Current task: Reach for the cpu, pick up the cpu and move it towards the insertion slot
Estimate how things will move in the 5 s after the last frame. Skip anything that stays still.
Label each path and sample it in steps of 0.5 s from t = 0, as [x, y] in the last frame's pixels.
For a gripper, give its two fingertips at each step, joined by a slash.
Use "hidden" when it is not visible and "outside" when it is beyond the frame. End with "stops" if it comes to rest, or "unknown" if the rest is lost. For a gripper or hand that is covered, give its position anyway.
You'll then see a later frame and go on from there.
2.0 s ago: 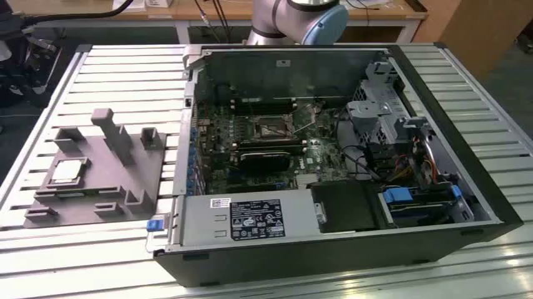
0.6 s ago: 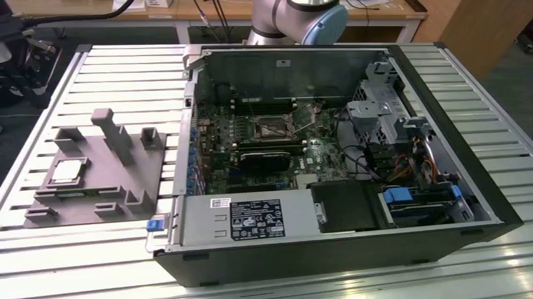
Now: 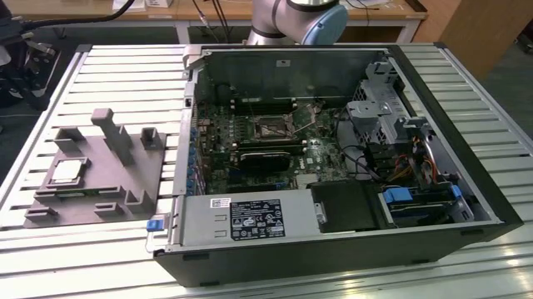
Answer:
gripper: [51, 107]/[50, 107] [50, 108]/[50, 108] [50, 109]/[49, 109] [49, 111]/[49, 111] [49, 112]/[49, 112] [49, 113]/[48, 113] [49, 115]/[49, 115] [50, 116]/[50, 116] [51, 118]/[50, 118] stops

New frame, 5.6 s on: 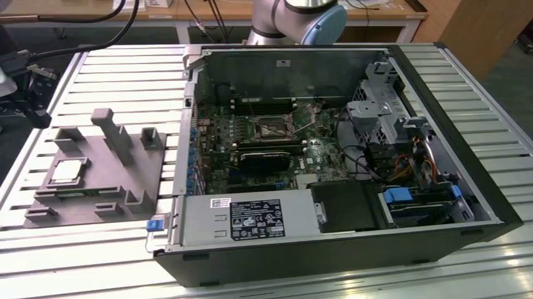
gripper: [53, 124]/[52, 124] [53, 127]/[52, 127] [53, 130]/[52, 130] [53, 132]/[53, 132] [53, 134]/[53, 134] [53, 136]/[53, 136] [54, 138]/[53, 138] [53, 141]/[52, 141] [52, 145]/[52, 145] [53, 148]/[52, 148] [54, 151]/[54, 151]

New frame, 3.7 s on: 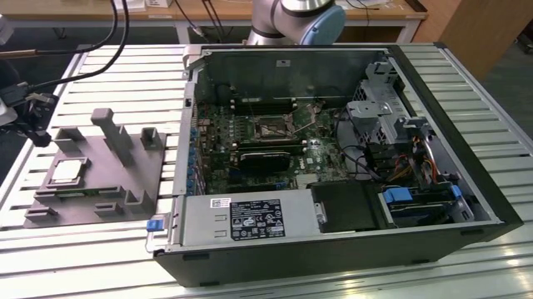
gripper: [52, 142]/[52, 143] [52, 146]/[52, 146] [53, 149]/[53, 149] [55, 152]/[55, 152] [57, 155]/[56, 155] [59, 158]/[59, 158] [62, 161]/[62, 161] [66, 163]/[66, 163] [69, 166]/[69, 166] [71, 170]/[71, 170] [71, 170]/[71, 170]

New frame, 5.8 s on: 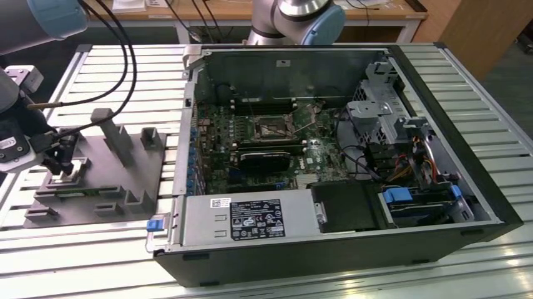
gripper: [74, 170]/[68, 171] [80, 170]/[62, 171] [84, 169]/[57, 170] [85, 169]/[55, 171] [86, 170]/[57, 172] stops

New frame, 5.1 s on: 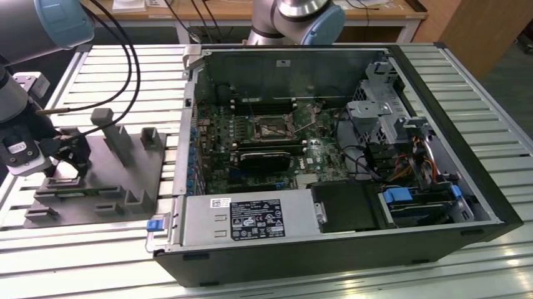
silver CPU chip: [67, 170] [67, 170] [67, 170] [67, 169] [65, 167] [62, 165] [60, 162] [55, 158] [50, 153] [46, 148] [41, 143]
gripper: [90, 171]/[60, 173] [89, 171]/[61, 173] [87, 172]/[64, 173] [87, 171]/[63, 173] [85, 169]/[61, 171] [83, 167]/[59, 168] [81, 164]/[56, 165] [77, 159]/[52, 161] [73, 155]/[47, 156] [69, 150]/[42, 151] [64, 144]/[36, 145]

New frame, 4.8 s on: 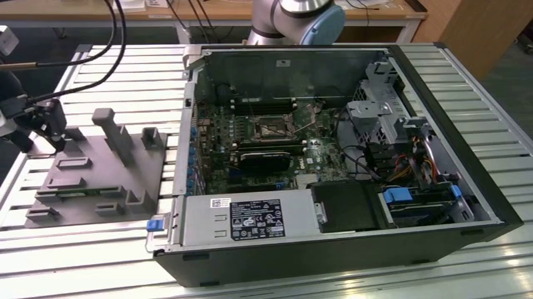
silver CPU chip: [43, 145] [38, 139] [32, 133] [26, 127] [20, 120] [14, 114] [8, 107] [3, 100] [1, 96] hidden hidden
gripper: [66, 146]/[39, 148] [61, 141]/[33, 142] [56, 135]/[27, 136] [51, 129]/[22, 130] [46, 122]/[15, 124] [41, 116]/[9, 117] [36, 110]/[4, 111] [30, 104]/outside [25, 97]/outside [18, 90]/outside [14, 84]/outside

